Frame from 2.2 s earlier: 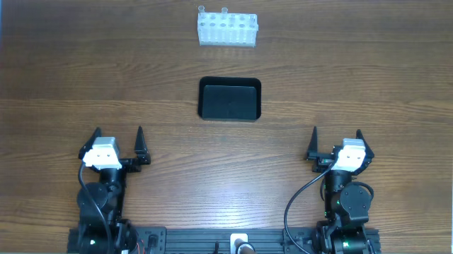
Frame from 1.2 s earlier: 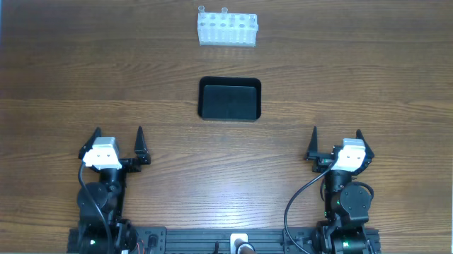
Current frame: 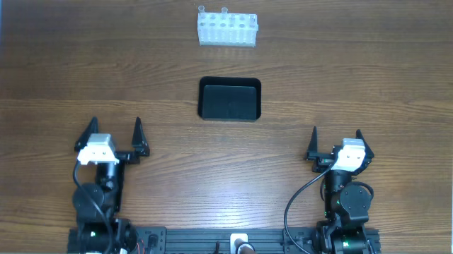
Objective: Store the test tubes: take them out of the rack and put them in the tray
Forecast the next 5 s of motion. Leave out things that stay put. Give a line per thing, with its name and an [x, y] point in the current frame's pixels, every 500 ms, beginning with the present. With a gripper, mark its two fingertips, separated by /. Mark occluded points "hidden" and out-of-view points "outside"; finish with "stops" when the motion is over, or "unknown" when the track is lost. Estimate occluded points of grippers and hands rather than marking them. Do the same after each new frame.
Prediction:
left gripper: [95, 116]/[138, 116] [101, 58]/[149, 58] [142, 29]/[182, 29] [184, 0]/[214, 0] [187, 5]/[214, 4] [192, 7]/[216, 7] [194, 9]/[213, 9] [198, 10]/[209, 10] [201, 11]/[207, 11] [201, 11]/[207, 11] [201, 6]/[207, 6]

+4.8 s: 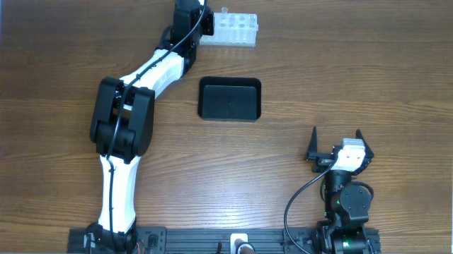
clear test tube: [203, 23] hidden hidden [214, 70] [211, 85] [210, 95] [209, 100] stops
left gripper: [202, 11]/[207, 11] [201, 0]/[207, 0] [209, 8]/[216, 8] [211, 60]/[218, 61] [209, 76]/[215, 76] [208, 85]/[213, 86] [205, 89]/[214, 90] [200, 71]/[217, 72] [192, 25]/[217, 25] [195, 1]/[222, 3] [202, 0]/[227, 3]

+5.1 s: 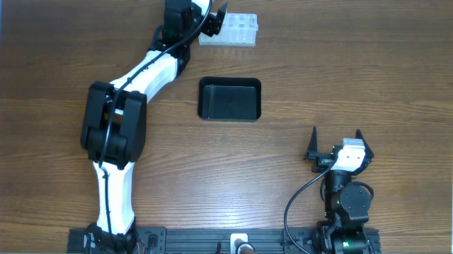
left gripper: [202, 0]/[227, 2] [203, 3]/[227, 7] [206, 0]/[230, 4] [210, 2]/[231, 6] [216, 5]/[230, 8] [220, 7]/[230, 10] [222, 9]/[227, 11] [222, 10]/[228, 12] [223, 10]/[229, 13] [222, 8]/[228, 10] [218, 7]/[224, 7]

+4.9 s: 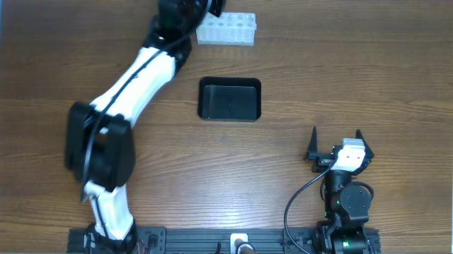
clear test tube: hidden hidden [222, 80] [221, 88] [219, 96] [219, 102] [221, 103] [224, 105] stops
left gripper: [218, 0]/[224, 0] [219, 33]/[225, 33] [219, 66]/[226, 67] [218, 80]/[225, 81] [217, 87]/[224, 88] [211, 84]/[221, 85] [180, 49]/[205, 50] [150, 14]/[189, 15] [126, 26]/[171, 29] [105, 71]/[153, 74] [91, 108]/[139, 112]

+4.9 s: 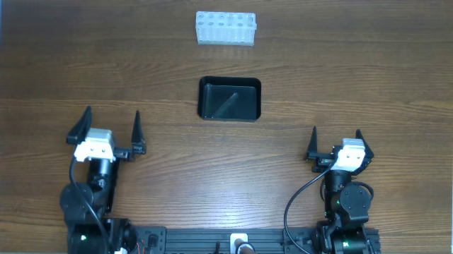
left gripper: [89, 106]/[138, 110] [97, 114]/[143, 119] [104, 123]/[147, 127] stops
right gripper: [315, 126]/[358, 129] [315, 126]/[358, 129] [315, 126]/[358, 129] [317, 121]/[361, 125] [320, 114]/[364, 119] [323, 107]/[367, 113] [291, 79]/[334, 83] [251, 46]/[292, 46] [211, 13]/[249, 8] [213, 13]/[247, 10] [215, 13]/[244, 12]

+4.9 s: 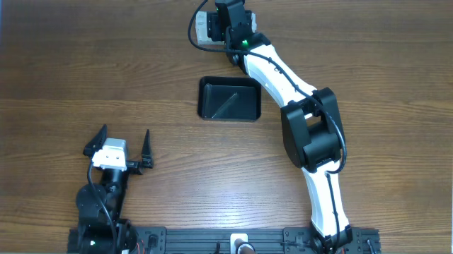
clear test tube: [225, 105] [225, 105] [225, 105] [225, 105] [225, 105] [225, 105] [225, 105] [225, 105] [230, 112] [236, 119] [236, 119]
clear test tube: hidden hidden hidden hidden hidden hidden hidden [219, 83] [219, 91] [218, 99] [217, 99]
right gripper: [214, 13]/[246, 11] [219, 13]/[240, 13] [224, 14]/[233, 14] [226, 14]/[232, 14] [226, 13]/[232, 13] [223, 29]/[230, 29] [220, 49]/[227, 49] [217, 69]/[224, 69] [215, 79]/[223, 79] [215, 81]/[227, 80] [224, 59]/[244, 61]

